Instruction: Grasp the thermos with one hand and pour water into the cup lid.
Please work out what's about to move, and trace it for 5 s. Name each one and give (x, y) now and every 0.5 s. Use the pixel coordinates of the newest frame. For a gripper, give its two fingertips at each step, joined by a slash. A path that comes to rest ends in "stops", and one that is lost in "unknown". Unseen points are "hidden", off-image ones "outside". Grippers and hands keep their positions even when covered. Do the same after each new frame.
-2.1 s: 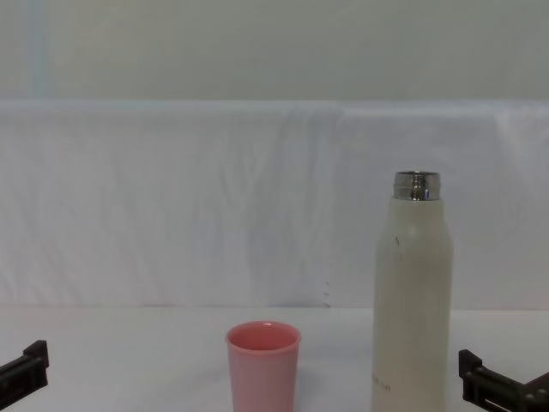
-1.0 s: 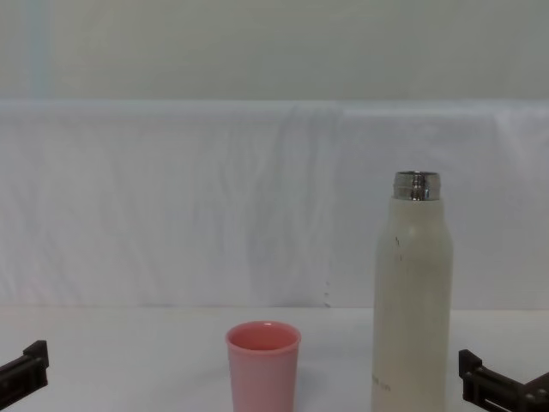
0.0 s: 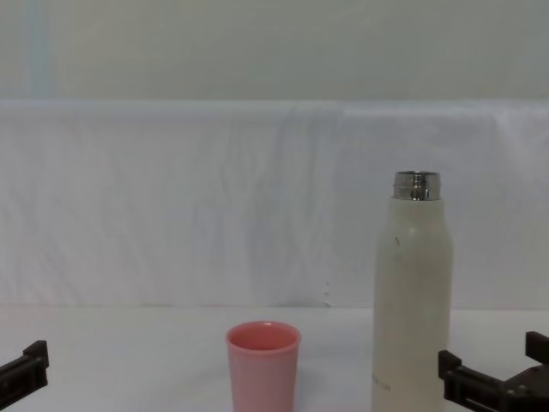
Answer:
robot's right gripper: (442, 351)/(526, 337) (437, 349)/(518, 340) (431, 345)/(507, 338) (402, 336)/(474, 326) (404, 325)/(475, 319) (396, 314)/(465, 308) (387, 311)/(455, 305) (380, 303)/(447, 297) (375, 296)/(442, 289) stops

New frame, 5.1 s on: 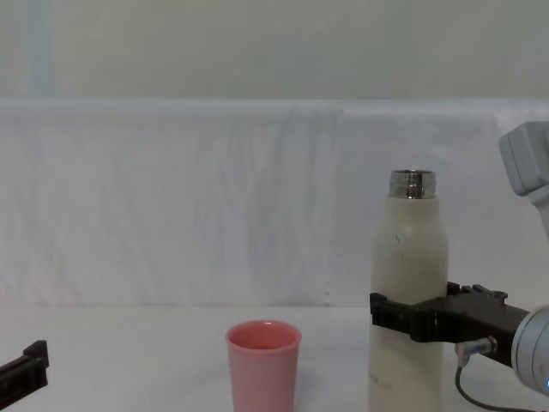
cream thermos bottle: (408, 300) (408, 300) (412, 298) (412, 298) (412, 297) (413, 296) (426, 271) (437, 252) (430, 252) (417, 259) (407, 268)
robot's right gripper: (374, 296)/(440, 287) (370, 295)/(437, 287) (371, 292)/(437, 283) (371, 290)/(437, 281) (372, 290)/(435, 282) (372, 290)/(435, 281) (384, 262)/(448, 252) (401, 249)/(465, 229) (391, 256)/(450, 222) (376, 272)/(429, 224) (371, 288)/(416, 230)

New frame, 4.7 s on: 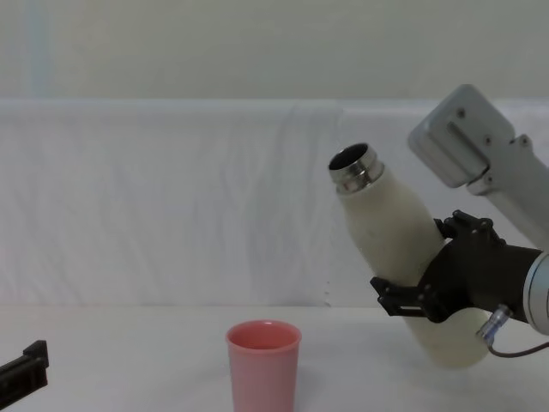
cream thermos bottle: (412, 262) (404, 272) (397, 280) (392, 283) (388, 286) (387, 289) (387, 295) (385, 298) (385, 297) (380, 295) (380, 294)
robot's right gripper: (374, 278)/(424, 226) (371, 293)/(413, 233) (368, 304)/(404, 239) (363, 308)/(393, 241) (364, 310)/(389, 242) (364, 314)/(385, 244) (366, 322)/(380, 251) (366, 326)/(376, 254) (369, 327)/(376, 255) stops

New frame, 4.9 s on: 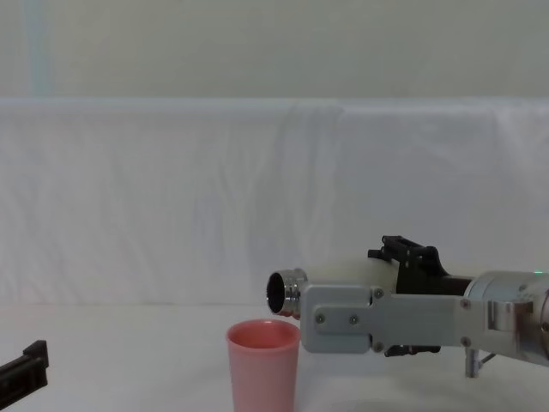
cream thermos bottle: (380, 294) (381, 292) (382, 289) (382, 289) (377, 288) (378, 284) (379, 280) (379, 277) stops
robot's right gripper: (369, 327)/(371, 255) (374, 324)/(374, 252) (374, 322)/(371, 251) (374, 322)/(370, 251) (372, 320)/(367, 249) (370, 316)/(364, 245) (372, 313)/(365, 242) stops

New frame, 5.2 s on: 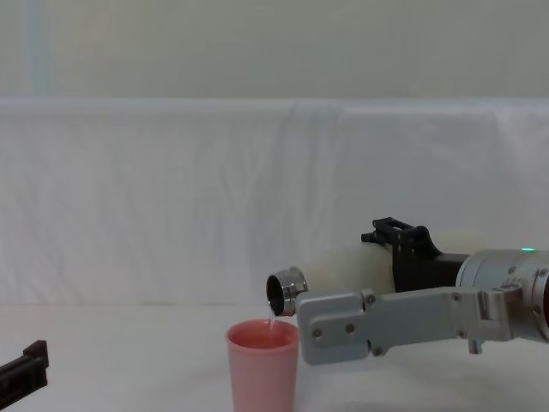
cream thermos bottle: (377, 275) (376, 276) (376, 276) (376, 277) (391, 267) (399, 252) (401, 258) (402, 269) (402, 280) (399, 287) (394, 293)
robot's right gripper: (372, 309)/(364, 239) (373, 310)/(364, 240) (372, 309)/(363, 239) (372, 311)/(363, 242) (374, 302)/(378, 231) (369, 274)/(402, 210) (376, 261)/(428, 216) (382, 259)/(443, 234) (366, 274)/(428, 258) (356, 285)/(418, 275) (353, 289)/(415, 279)

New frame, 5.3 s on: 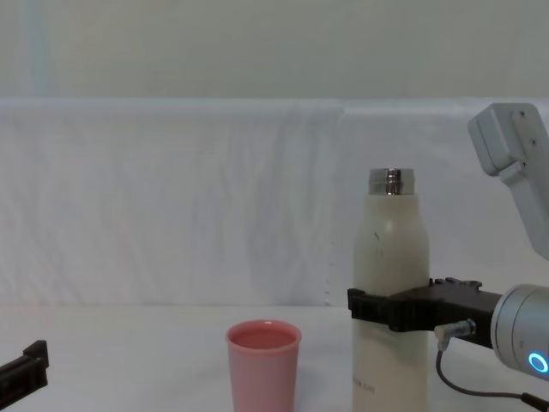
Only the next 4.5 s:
cream thermos bottle: (391, 297) (393, 300) (393, 302) (393, 306) (394, 306) (394, 306) (400, 307) (405, 308) stops
robot's right gripper: (351, 291)/(413, 282) (353, 292)/(415, 284) (353, 295)/(415, 286) (351, 295)/(416, 286) (351, 295)/(416, 286) (351, 294)/(416, 285) (359, 298)/(425, 289) (381, 300)/(447, 293) (390, 297)/(457, 292) (389, 307)/(459, 298)

